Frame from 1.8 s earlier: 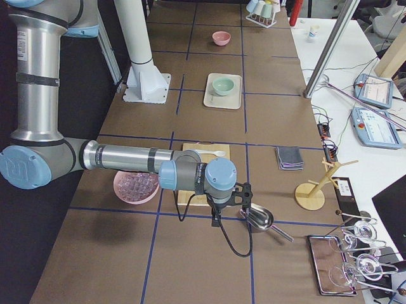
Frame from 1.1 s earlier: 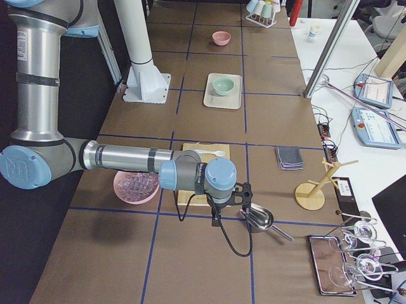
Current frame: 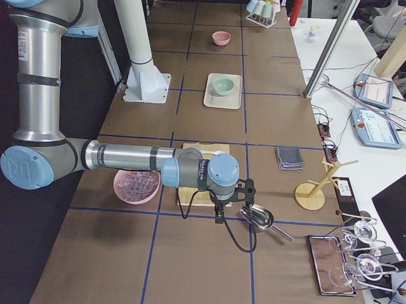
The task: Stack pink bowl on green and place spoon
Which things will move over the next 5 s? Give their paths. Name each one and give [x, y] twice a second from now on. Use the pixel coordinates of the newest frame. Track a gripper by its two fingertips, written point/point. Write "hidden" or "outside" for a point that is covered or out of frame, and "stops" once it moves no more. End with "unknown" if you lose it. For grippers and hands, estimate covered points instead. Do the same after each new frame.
small pink bowl: [221, 38] [221, 38] [221, 38] [221, 38] [221, 38] [221, 38] [221, 38] [221, 38] [223, 33] [226, 27] [227, 34]
robot's left gripper: outside [229, 1]/[226, 6] [227, 6]/[226, 11] [224, 15]/[224, 20] [223, 21]/[222, 27] [220, 28]/[221, 34] [221, 31]/[221, 37] [220, 35]/[220, 37] [219, 31]/[219, 32] [223, 24]/[223, 25] [221, 38]/[221, 38]
robot's right gripper: [220, 194]/[219, 217] [220, 192]/[219, 215] [220, 190]/[220, 213] [222, 189]/[222, 212] [225, 186]/[225, 209] [227, 184]/[228, 207] stops

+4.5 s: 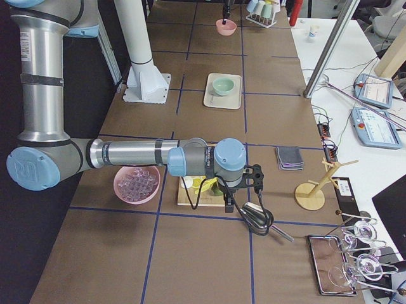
small pink bowl: [226, 27] [227, 34] [227, 54] [227, 72] [225, 79] [225, 80] [224, 81] stops
robot's left gripper: [223, 24]/[223, 25] [221, 37]/[222, 38] [222, 60]/[222, 60] [222, 72]/[222, 73] [221, 75]/[221, 76] [221, 76]/[221, 77] [220, 75]/[222, 78] [221, 68]/[225, 74] [222, 51]/[225, 57] [223, 32]/[224, 38] [226, 26]/[226, 32]
robot's right gripper: [228, 184]/[229, 207] [228, 184]/[228, 207] [230, 181]/[228, 204] [232, 166]/[229, 188] [231, 149]/[227, 169] [230, 147]/[226, 166] [230, 147]/[227, 166] [229, 146]/[226, 166] [226, 144]/[222, 162] [219, 140]/[215, 156] [213, 140]/[209, 155]

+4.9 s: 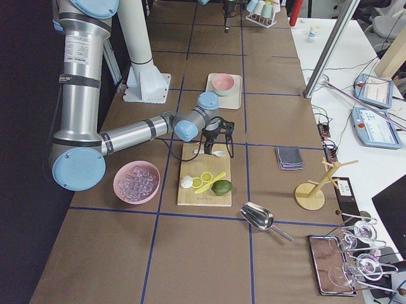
white spoon: [211, 153] [211, 153] [211, 153] [211, 153] [211, 152] [211, 151] [211, 148] [213, 125] [211, 95] [212, 82] [214, 75]
robot's left gripper: [225, 26]/[226, 33] [227, 23]/[228, 29] [229, 20]/[229, 26] [229, 20]/[229, 26] [229, 20]/[229, 26] [229, 20]/[229, 26] [229, 19]/[229, 26] [229, 13]/[226, 19] [231, 1]/[227, 7] outside/[223, 5] [228, 0]/[223, 6]
robot's right gripper: [214, 140]/[209, 154] [213, 143]/[209, 157] [212, 146]/[210, 160] [213, 146]/[210, 160] [212, 147]/[210, 159] [211, 152]/[211, 154] [211, 144]/[211, 146] [215, 121]/[214, 123] [212, 96]/[211, 98] [212, 80]/[212, 82] [216, 74]/[215, 76]

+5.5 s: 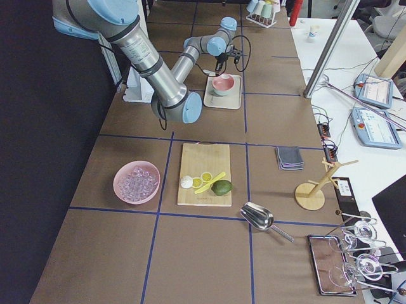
white spoon: [216, 75] [219, 77] [220, 80] [219, 82] stops
robot's left gripper: [228, 0]/[223, 6] [228, 0]/[223, 6] outside/[224, 6] outside/[224, 6] [229, 1]/[224, 7] outside/[226, 2] outside stops
robot's right gripper: [218, 75]/[217, 76] [221, 76]/[220, 78] [221, 76]/[220, 78] [222, 72]/[219, 79] [229, 67]/[225, 78] [240, 77]/[239, 90] [247, 118]/[252, 134] [242, 169]/[248, 190] [235, 198]/[240, 222] [225, 200]/[228, 224] [221, 196]/[221, 219]

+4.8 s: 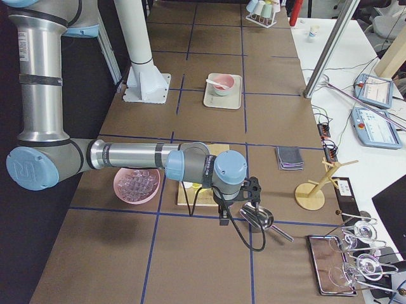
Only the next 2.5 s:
robot's right gripper: [222, 196]/[223, 219] [221, 196]/[221, 220] [224, 202]/[225, 226] [228, 203]/[226, 227] stops

